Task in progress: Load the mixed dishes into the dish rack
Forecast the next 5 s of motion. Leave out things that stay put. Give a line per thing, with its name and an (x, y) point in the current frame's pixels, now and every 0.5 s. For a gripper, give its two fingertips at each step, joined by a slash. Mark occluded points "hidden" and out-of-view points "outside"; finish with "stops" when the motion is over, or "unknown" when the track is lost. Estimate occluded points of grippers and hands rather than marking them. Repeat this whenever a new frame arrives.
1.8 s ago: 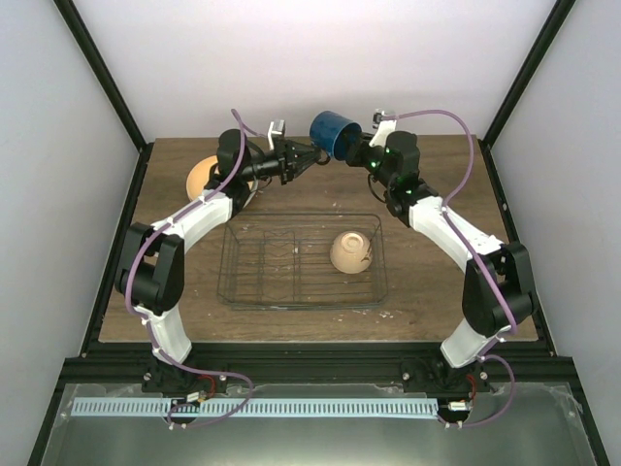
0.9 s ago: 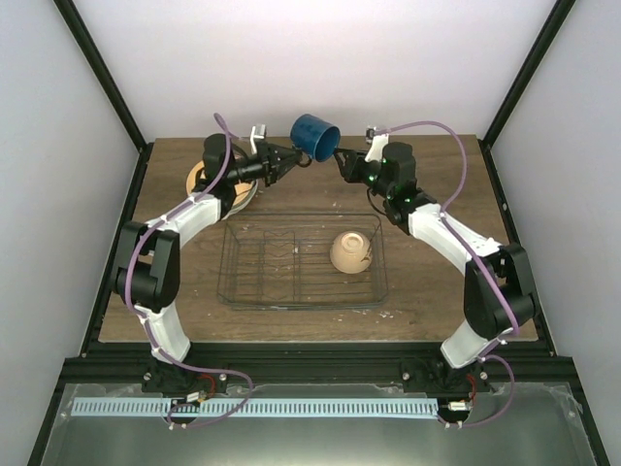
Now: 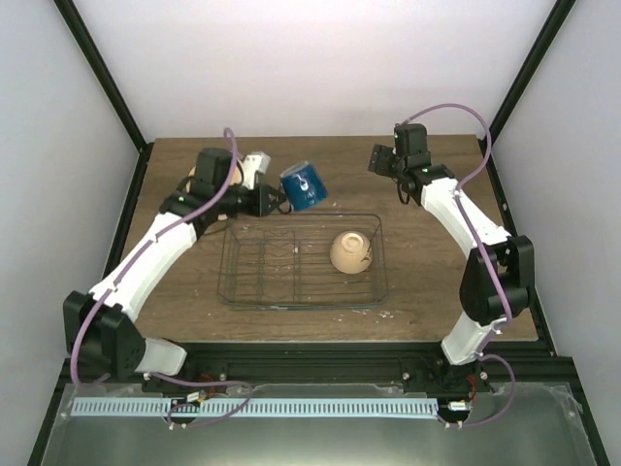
blue mug: (302, 187) (313, 233) (324, 261) (334, 272) (341, 277) (347, 277) (347, 282) stops
robot's left gripper: (283, 198)/(286, 198) (291, 249)/(293, 252) (304, 263)/(307, 265) (317, 270)/(318, 273) (323, 273)/(325, 276) (329, 272)/(330, 275) (326, 272)/(330, 281) (318, 266)/(323, 277) (285, 222)/(297, 230) (211, 178)/(226, 179) (179, 192)/(196, 190)
robot's right gripper: (375, 154)/(403, 160) (374, 162)/(404, 167) (375, 175)/(405, 178) (376, 175)/(406, 178) (377, 179)/(407, 182) (376, 180)/(408, 183) (375, 180)/(408, 182) (375, 182)/(408, 184) (374, 180)/(407, 181) (372, 183)/(405, 184) (368, 179)/(401, 179)

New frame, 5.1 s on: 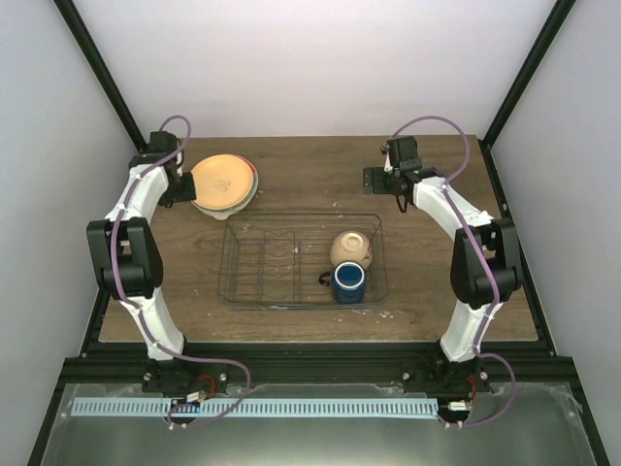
orange plate: (219, 182) (219, 182) (219, 182) (220, 182) (222, 181) (222, 181) (225, 181) (230, 178) (235, 151) (269, 161) (285, 167)
robot's left gripper: (173, 198)/(190, 195) (178, 198)/(194, 194) (187, 198)/(199, 195) (189, 196)/(194, 195) (187, 193)/(191, 192) (188, 193)/(192, 192) (194, 191)/(194, 191) (197, 187)/(197, 187) (200, 154)/(200, 154) (235, 160)/(235, 160) (251, 164)/(251, 164)
robot's right gripper: (367, 180)/(399, 180) (365, 179)/(397, 179) (363, 174)/(395, 174) (360, 169)/(392, 169) (358, 169)/(389, 169) (358, 171)/(389, 171) (358, 171)/(389, 171) (349, 169)/(379, 170) (312, 163)/(333, 162) (292, 166)/(307, 164) (298, 170)/(302, 170)

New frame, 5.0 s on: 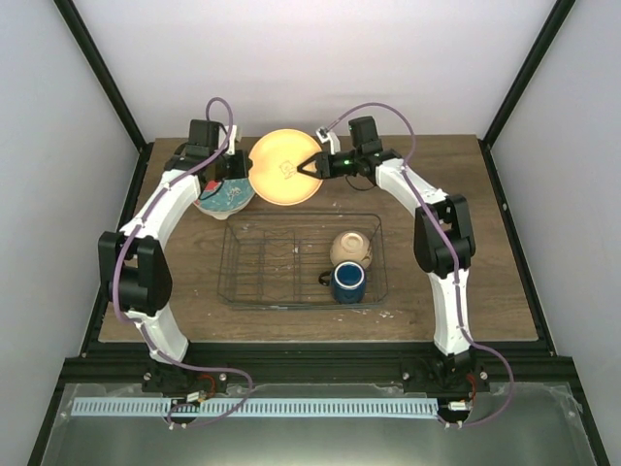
orange plate: (285, 167) (288, 173) (292, 170) (285, 204) (284, 213) (282, 226) (281, 228) (279, 235) (275, 243) (278, 249) (278, 249)
robot's left gripper: (251, 164)/(251, 164) (239, 165)/(254, 164) (192, 150)/(210, 146) (196, 153)/(214, 149) (197, 156)/(215, 152) (198, 157)/(215, 153) (198, 159)/(216, 155) (198, 161)/(216, 157) (198, 170)/(215, 166) (183, 185)/(199, 180) (184, 192)/(200, 186)
robot's right gripper: (298, 170)/(302, 170) (302, 172)/(305, 171) (309, 164)/(312, 161) (299, 201)/(301, 197) (298, 203)/(301, 198) (298, 219)/(300, 214) (296, 221)/(297, 216) (292, 232)/(294, 224) (284, 242)/(291, 213) (281, 224)/(293, 183) (278, 211)/(295, 176)

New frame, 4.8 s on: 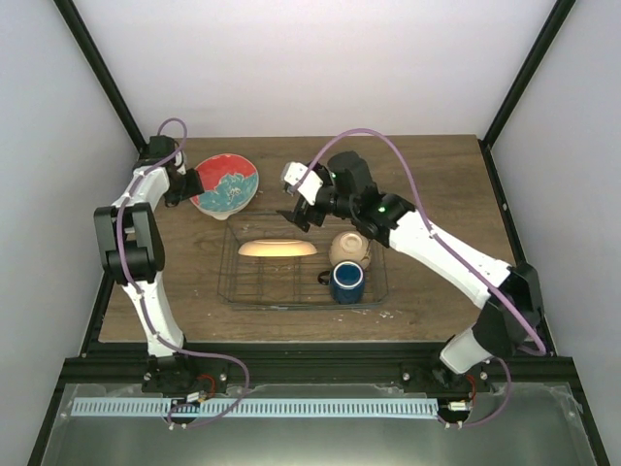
red plate with teal flower: (222, 183) (222, 183) (222, 183) (223, 182) (222, 183) (221, 186) (221, 189) (223, 189) (227, 184) (249, 185) (253, 185)
robot's left gripper: (186, 195)/(201, 189) (182, 192)/(197, 186) (181, 192)/(187, 187) (190, 191)/(193, 189) (191, 191)/(192, 190) (188, 196)/(189, 195) (192, 199)/(192, 199) (190, 194)/(190, 194) (190, 188)/(191, 187) (220, 189)/(220, 188) (221, 187)/(221, 186)
robot's right gripper: (278, 212)/(294, 175) (278, 210)/(295, 174) (277, 213)/(294, 179) (276, 216)/(293, 182) (276, 218)/(293, 185) (266, 191)/(286, 166) (267, 186)/(283, 178) (264, 190)/(279, 185) (266, 194)/(281, 192) (266, 194)/(279, 194) (276, 190)/(277, 190)

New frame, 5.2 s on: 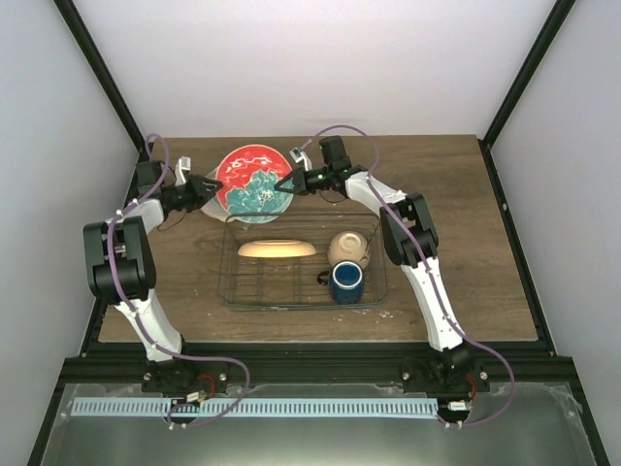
orange plate: (278, 249) (278, 249) (278, 249) (278, 249) hidden hidden hidden (277, 238) (277, 234) (277, 233) (278, 240)
red plate with teal flower: (255, 183) (266, 175) (278, 158) (267, 209) (278, 236) (280, 251) (282, 251) (286, 232) (282, 240) (281, 252) (274, 264)
robot's left gripper: (220, 187)/(222, 184) (212, 180)/(218, 172) (199, 179)/(205, 170) (195, 181)/(204, 171) (196, 184)/(205, 174) stops
robot's right gripper: (275, 189)/(277, 189) (290, 174)/(292, 174) (302, 161)/(304, 159) (295, 201)/(296, 198) (303, 226)/(304, 223) (303, 253)/(304, 249) (304, 239)/(306, 236) (302, 219)/(304, 215) (297, 223)/(299, 219) (296, 239)/(297, 236) (287, 251)/(287, 247)

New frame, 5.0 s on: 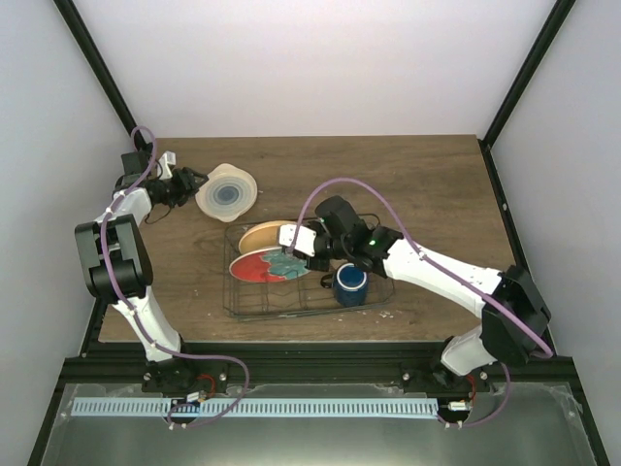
cream plate with blue rings: (226, 193) (226, 193) (226, 193) (226, 193) (226, 193) (228, 191) (235, 190) (240, 190) (245, 188) (251, 188) (266, 186)
robot's left gripper: (198, 188)/(207, 178) (199, 190)/(208, 180) (193, 191)/(204, 180) (188, 196)/(201, 187) (187, 205)/(201, 198) (199, 200)/(200, 200) (206, 198)/(207, 198) (214, 201)/(214, 200) (219, 198)/(220, 198) (225, 198)/(225, 197) (240, 195)/(240, 194)
robot's right gripper: (287, 251)/(287, 247) (281, 251)/(283, 234) (277, 222)/(289, 190) (269, 199)/(288, 173) (275, 199)/(293, 177) (279, 195)/(296, 176) (301, 174)/(319, 165) (284, 172)/(300, 170) (280, 186)/(294, 187) (277, 184)/(289, 187) (278, 187)/(284, 190)

